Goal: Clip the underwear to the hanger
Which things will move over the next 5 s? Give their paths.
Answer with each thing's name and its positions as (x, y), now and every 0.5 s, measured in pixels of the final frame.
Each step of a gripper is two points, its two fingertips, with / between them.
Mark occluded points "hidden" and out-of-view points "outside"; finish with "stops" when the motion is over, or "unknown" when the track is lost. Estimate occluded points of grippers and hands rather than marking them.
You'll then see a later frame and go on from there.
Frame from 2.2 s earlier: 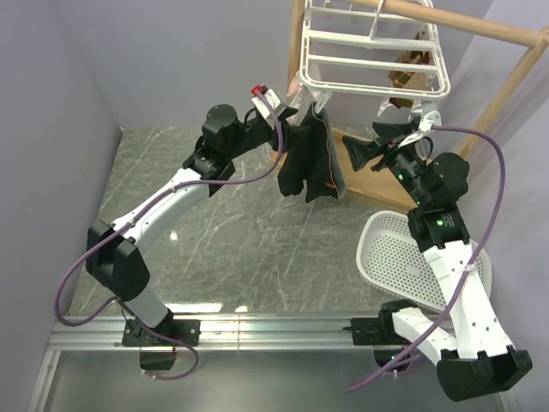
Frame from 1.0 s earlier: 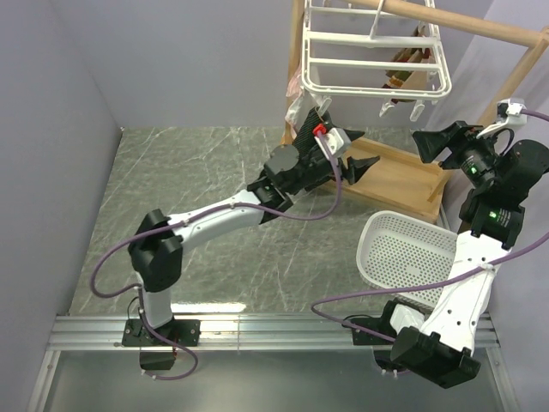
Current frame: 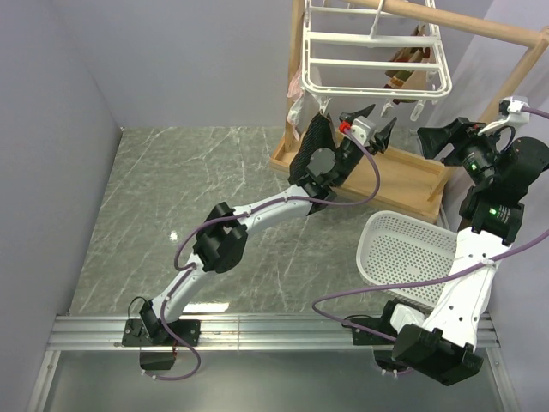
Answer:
black striped underwear: (316, 154) (316, 155) (315, 153) (310, 152) (307, 151) stops
pale pink underwear: (299, 92) (299, 92) (298, 91) (297, 90) (294, 88) stops
robot's left gripper: (375, 106)/(395, 118) (384, 108)/(388, 110) (382, 114)/(386, 117) (382, 113)/(386, 116) (380, 115)/(384, 118) (377, 116)/(381, 119) (376, 117)/(380, 120) (375, 118)/(379, 121) (351, 144)/(363, 159) (319, 191)/(330, 211) (319, 196)/(333, 220)
robot's right gripper: (421, 128)/(447, 130) (415, 129)/(437, 128) (379, 139)/(396, 135) (385, 123)/(401, 119) (379, 120)/(391, 116) (372, 117)/(385, 111) (371, 111)/(385, 105) (374, 107)/(377, 105) stops

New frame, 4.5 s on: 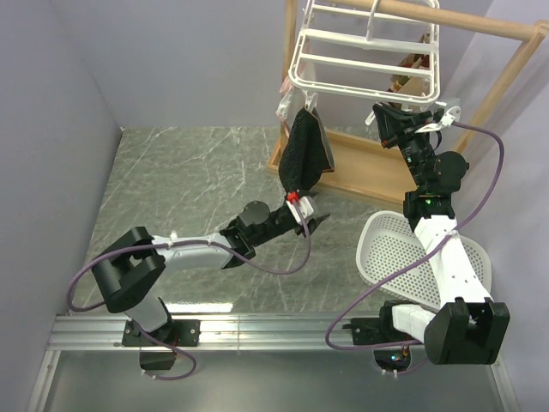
robot's left gripper: (318, 193)/(329, 214) (320, 194)/(334, 218) (322, 181)/(334, 203) (327, 181)/(331, 199) (326, 185)/(328, 202) (326, 180)/(330, 198) (321, 151)/(329, 167) (321, 160)/(324, 165) (315, 191)/(325, 211) (294, 182)/(321, 198) (310, 163)/(336, 169)

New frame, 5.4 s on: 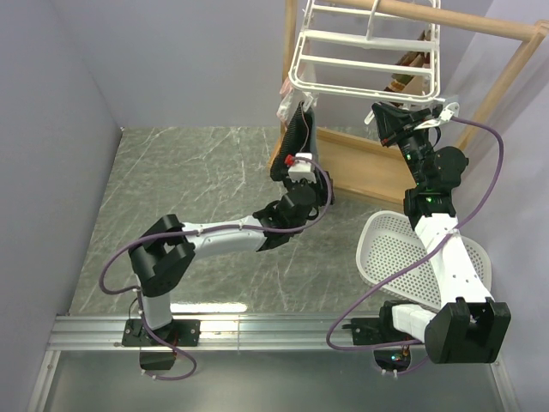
black striped underwear: (299, 149) (304, 151) (305, 152) (305, 151) (315, 151) (320, 144) (316, 144) (317, 142) (312, 146) (322, 142) (320, 141)
brown patterned underwear: (407, 70) (407, 70) (408, 71) (407, 70) (407, 71) (407, 74) (414, 76) (411, 79) stops
robot's left gripper: (307, 178)/(331, 179) (303, 178)/(324, 177) (299, 183)/(321, 181) (314, 175)/(316, 175) (327, 160)/(327, 160) (341, 123)/(341, 123) (338, 135)/(338, 135) (338, 136)/(338, 136) (330, 140)/(330, 140) (339, 123)/(339, 123) (339, 121)/(339, 121)
robot's right gripper: (376, 103)/(378, 103) (376, 103)/(377, 102) (376, 102)/(377, 102) (376, 102)/(377, 101) (375, 102)/(376, 102) (371, 104)/(372, 103) (367, 105)/(369, 104) (364, 104)/(365, 104) (361, 104)/(363, 103) stops

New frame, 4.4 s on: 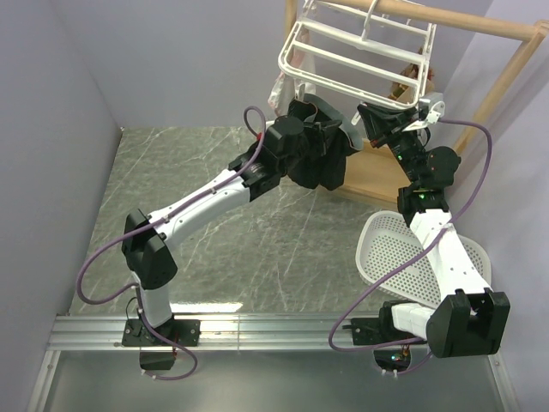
brown patterned underwear: (412, 79) (412, 81) (411, 82) (408, 80) (408, 80) (408, 80) (408, 80) (407, 79) (406, 77) (400, 76) (407, 79)
robot's left gripper: (339, 123)/(339, 123) (339, 122)/(339, 122) (341, 119)/(341, 119) (343, 113)/(343, 113) (345, 113)/(345, 113) (346, 113)/(346, 113) (345, 113)/(345, 113) (344, 115)/(344, 115) (344, 112)/(344, 112) (344, 110)/(344, 110) (343, 119)/(342, 114)
robot's right gripper: (360, 104)/(362, 104) (359, 105)/(360, 104) (354, 108)/(355, 107) (352, 110)/(353, 109) (351, 110)/(353, 109) (351, 110)/(352, 109) (350, 110)/(351, 109) (345, 113)/(352, 108) (340, 118)/(356, 105) (337, 123)/(359, 106) (345, 136)/(367, 118)

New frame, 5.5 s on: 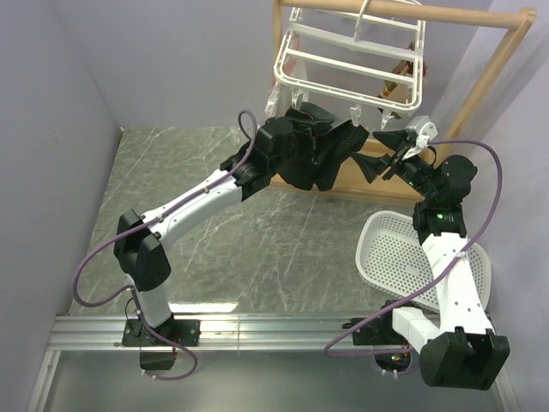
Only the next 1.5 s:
pale pink underwear: (284, 82) (285, 87) (285, 92) (285, 95)
robot's left gripper: (331, 142)/(331, 121) (299, 179)/(308, 152) (203, 141)/(225, 127) (165, 189)/(192, 184)
robot's right gripper: (352, 151)/(373, 132) (355, 163)/(375, 144) (361, 178)/(387, 163) (375, 197)/(403, 195)

